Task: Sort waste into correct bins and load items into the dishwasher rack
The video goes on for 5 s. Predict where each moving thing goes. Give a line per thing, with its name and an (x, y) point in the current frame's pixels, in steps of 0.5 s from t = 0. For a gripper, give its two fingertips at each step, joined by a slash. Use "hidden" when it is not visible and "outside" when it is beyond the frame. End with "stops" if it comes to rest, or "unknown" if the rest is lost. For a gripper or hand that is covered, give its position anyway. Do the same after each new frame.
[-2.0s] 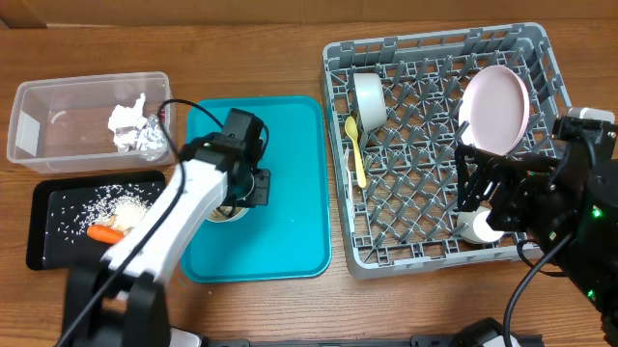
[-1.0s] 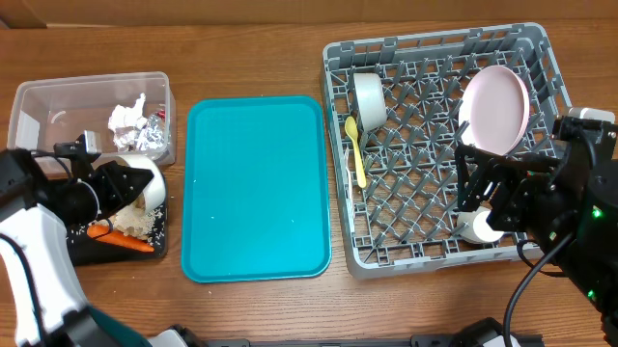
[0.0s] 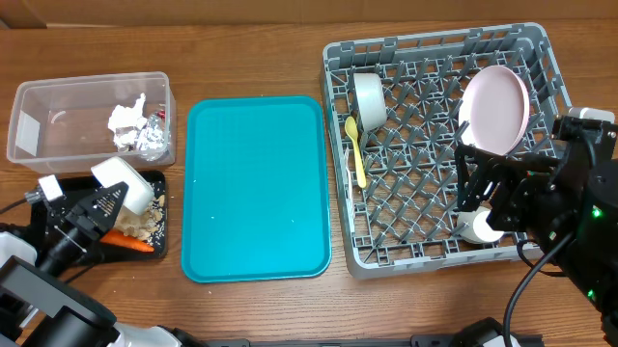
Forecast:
white bowl: (123, 185) (123, 184) (126, 186) (127, 156) (255, 115) (379, 106) (416, 130) (409, 139) (405, 153) (405, 155) (386, 155)
robot's left gripper: (126, 184)/(126, 184) (124, 184)/(124, 184) (131, 188)/(131, 188) (128, 150)/(128, 150) (275, 103)/(275, 103) (402, 118)/(402, 118) (429, 135)/(429, 135) (434, 132)/(434, 132) (426, 158)/(426, 157) (423, 155)/(423, 155) (387, 160)/(387, 160)

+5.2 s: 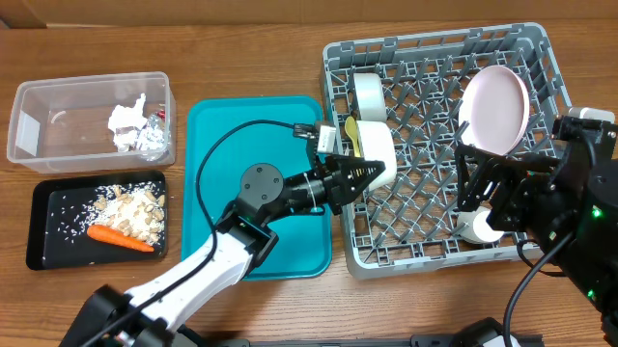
white bowl: (377, 154) (382, 159) (387, 163) (388, 166) (385, 169) (375, 172) (369, 175) (366, 175) stops
robot's left gripper: (383, 164)/(383, 164) (395, 169)/(395, 169) (394, 171)/(394, 171) (396, 176)/(396, 176) (392, 175)/(403, 187) (370, 171)/(382, 184) (333, 180)/(353, 179) (305, 170)/(334, 174) (305, 103)/(344, 115) (352, 63)/(352, 63) (350, 79)/(350, 79)

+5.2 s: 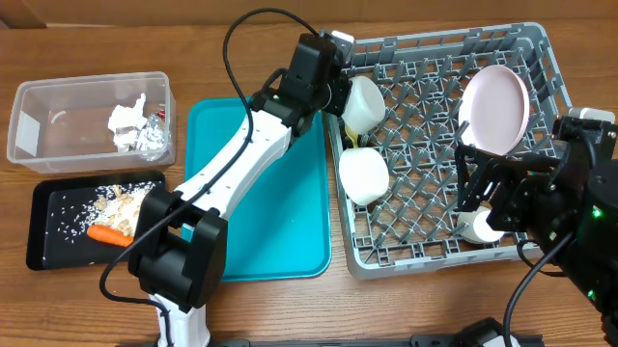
robot's left gripper: (335, 79)/(344, 82) (341, 77)/(355, 82) (365, 90)/(369, 92) (340, 71)/(351, 75) (350, 116)/(350, 116) (205, 118)/(268, 127) (109, 191)/(184, 183) stops
robot's right gripper: (458, 150)/(524, 157) (458, 150)/(524, 157) (459, 150)/(524, 157) (459, 150)/(524, 157) (459, 150)/(524, 157) (458, 150)/(524, 157) (458, 150)/(524, 157) (460, 155)/(526, 162) (503, 137)/(568, 147) (468, 187)/(520, 196) (457, 188)/(505, 195)

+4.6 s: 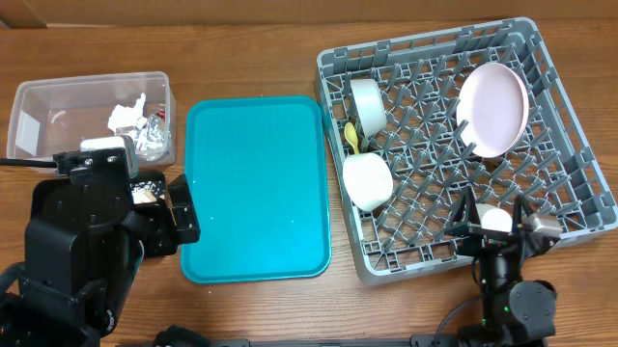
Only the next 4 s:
robot's left gripper: (110, 189)/(185, 180) (110, 189)/(185, 180) (110, 189)/(185, 180) (82, 167)/(156, 147) (118, 199)/(183, 193) (151, 205)/(206, 203) (159, 206)/(212, 204) stops
robot's right gripper: (466, 188)/(516, 197) (457, 188)/(504, 196) stops

